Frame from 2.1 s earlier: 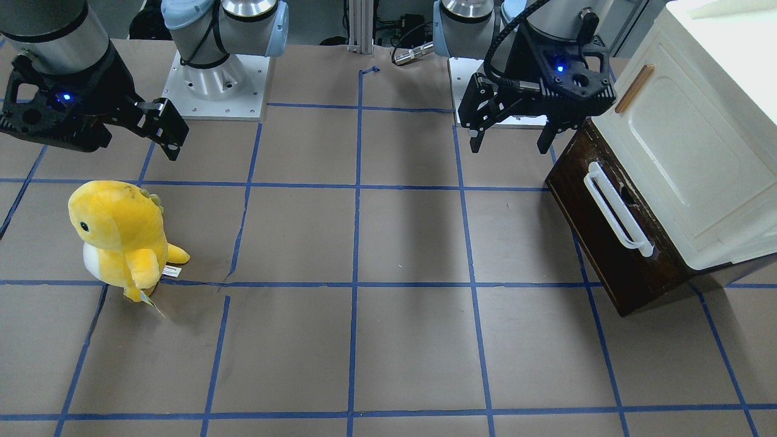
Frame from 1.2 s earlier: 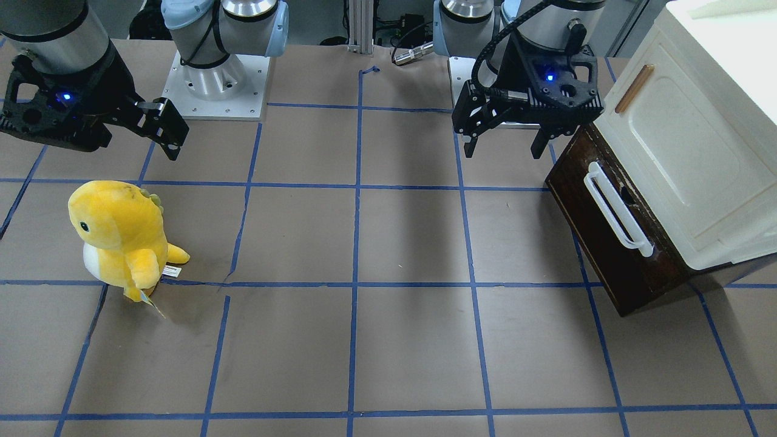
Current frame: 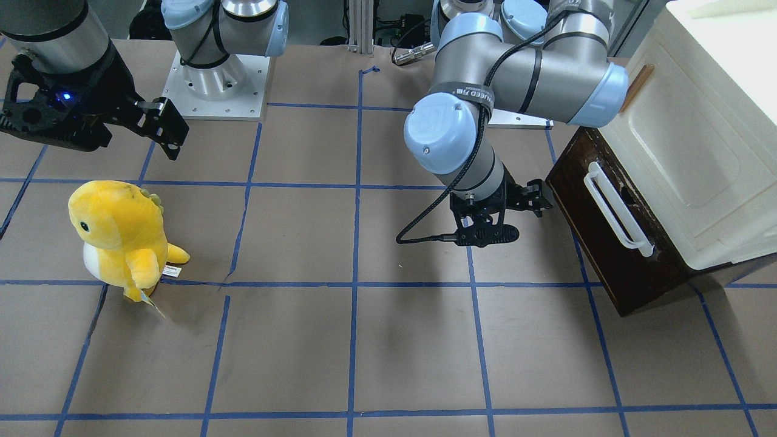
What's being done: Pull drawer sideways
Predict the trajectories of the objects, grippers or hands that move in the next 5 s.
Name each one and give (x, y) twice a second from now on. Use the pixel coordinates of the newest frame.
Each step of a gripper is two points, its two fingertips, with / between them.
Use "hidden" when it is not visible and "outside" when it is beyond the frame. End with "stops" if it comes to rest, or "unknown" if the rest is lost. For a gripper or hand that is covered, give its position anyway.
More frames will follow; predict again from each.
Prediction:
robot's left gripper: (536, 212)/(485, 218) (579, 216)/(535, 225) (600, 221)/(559, 227) (607, 224)/(568, 226) (617, 222)/(578, 223) (624, 216)/(587, 216) (629, 212)/(599, 212) (625, 211)/(608, 211) (624, 212)/(610, 212) (615, 215)/(602, 215) (606, 214)/(593, 213)

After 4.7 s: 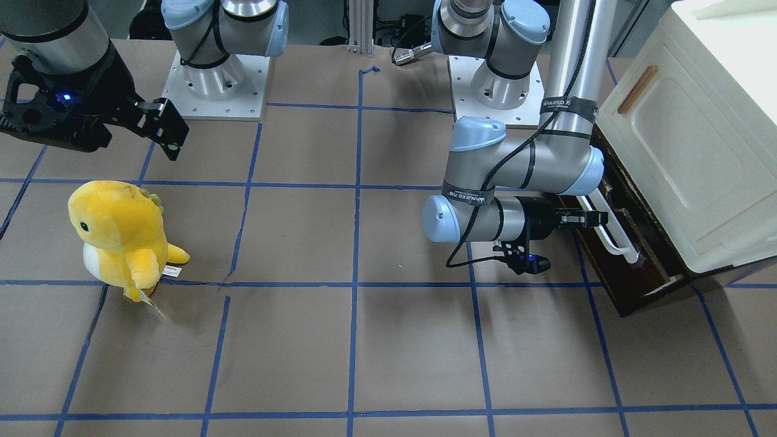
dark brown drawer with white handle: (657, 208) (654, 206) (652, 207) (650, 208) (648, 209) (641, 210) (634, 211) (630, 212) (626, 212) stops
robot's left gripper: (609, 216)/(595, 216) (605, 213)/(592, 212) (604, 216)/(592, 215) (604, 218)/(592, 217) (600, 218)/(588, 217) (592, 219)/(580, 218) (588, 220)/(577, 218) (582, 221)/(571, 219) (577, 222)/(566, 220) stops

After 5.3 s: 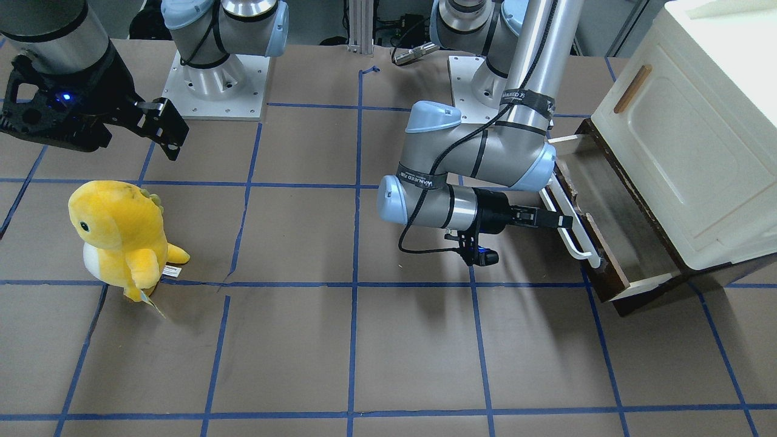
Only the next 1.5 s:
robot's left gripper: (572, 221)/(555, 220) (558, 208)/(516, 215) (526, 171)/(471, 181) (530, 121)/(470, 128)

